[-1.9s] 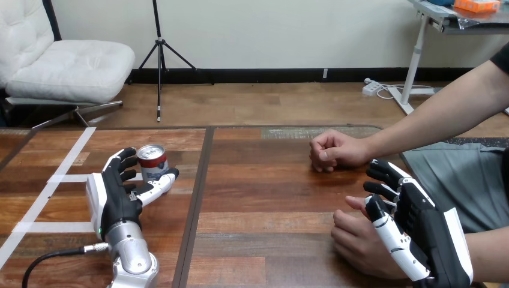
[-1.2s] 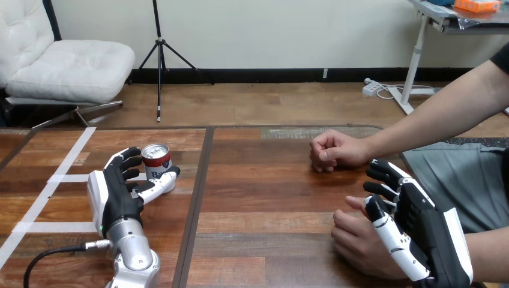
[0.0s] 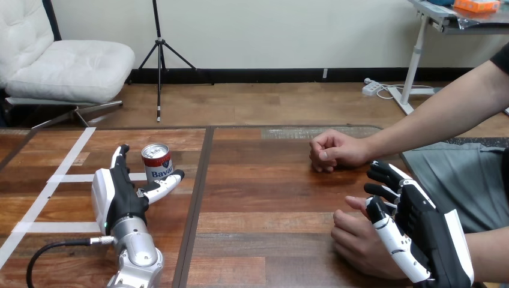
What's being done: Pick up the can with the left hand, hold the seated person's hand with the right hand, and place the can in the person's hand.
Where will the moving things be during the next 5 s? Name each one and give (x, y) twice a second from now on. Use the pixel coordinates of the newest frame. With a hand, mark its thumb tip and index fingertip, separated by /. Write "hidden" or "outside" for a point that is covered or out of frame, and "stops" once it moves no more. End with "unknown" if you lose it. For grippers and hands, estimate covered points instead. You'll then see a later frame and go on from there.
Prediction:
red and white can: (159, 167) (159, 167) (159, 167) (159, 167) (161, 167) (163, 168) (164, 168) (167, 168) (172, 169) (176, 170) (178, 170)
left robot hand: (182, 173)/(126, 146) (182, 172)/(115, 144) (184, 169)/(112, 143) (186, 170)/(119, 144) (188, 167)/(132, 142) (189, 164)/(143, 139) (190, 163)/(146, 139) (190, 162)/(150, 140) (188, 160)/(155, 141) (187, 157)/(159, 141) (185, 156)/(162, 142)

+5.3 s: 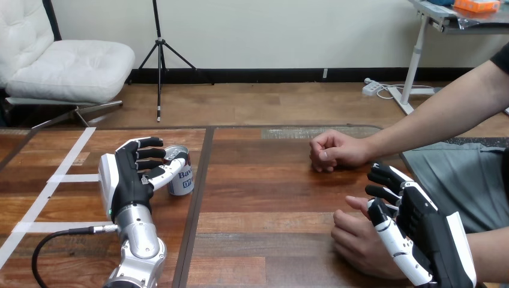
left robot hand: (185, 156)/(162, 142) (186, 156)/(163, 142) (191, 158)/(163, 139) (197, 163)/(152, 132) (194, 160)/(139, 127) (191, 158)/(130, 124) (192, 158)/(130, 125) (193, 161)/(136, 129) (196, 165)/(145, 133) (197, 167)/(150, 136) (198, 167)/(152, 137)

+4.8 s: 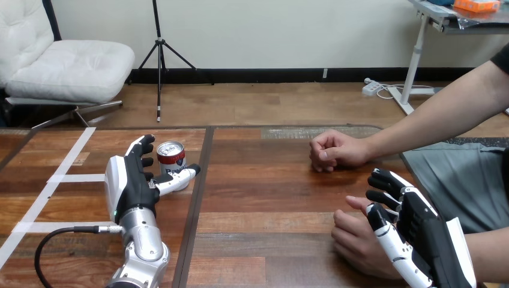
left robot hand: (198, 167)/(152, 137) (199, 168)/(153, 138) (199, 168)/(153, 138) (200, 168)/(150, 138) (202, 169)/(148, 138) (202, 168)/(149, 137) (202, 166)/(152, 136) (202, 165)/(154, 135) (200, 163)/(158, 136) (199, 162)/(161, 137) (197, 161)/(163, 138)
right robot hand: (371, 207)/(374, 171) (371, 209)/(374, 173) (372, 211)/(374, 175) (375, 212)/(376, 177) (377, 213)/(377, 179) (378, 214)/(377, 179) (376, 213)/(376, 177) (375, 212)/(375, 176) (374, 213)/(375, 176) (373, 214)/(375, 177) (375, 217)/(377, 181)

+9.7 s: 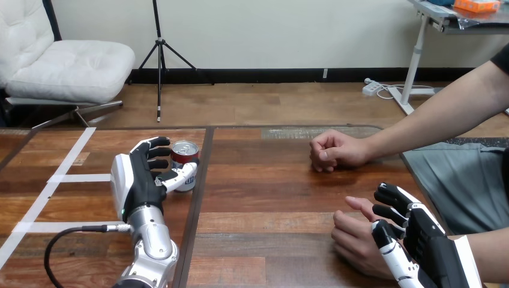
left robot hand: (197, 162)/(169, 141) (199, 166)/(160, 140) (201, 169)/(154, 138) (199, 166)/(158, 139) (194, 164)/(163, 142) (194, 164)/(163, 143) (193, 164)/(163, 143) (192, 163)/(164, 144) stops

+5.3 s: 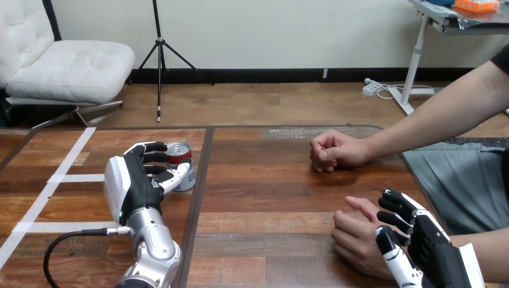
left robot hand: (188, 161)/(167, 146) (192, 156)/(170, 141) (196, 150)/(173, 134) (196, 168)/(174, 148) (196, 191)/(174, 168) (198, 205)/(168, 172) (200, 208)/(151, 161) (197, 202)/(136, 150) (199, 191)/(142, 137) (204, 182)/(154, 120) (197, 171)/(164, 109)

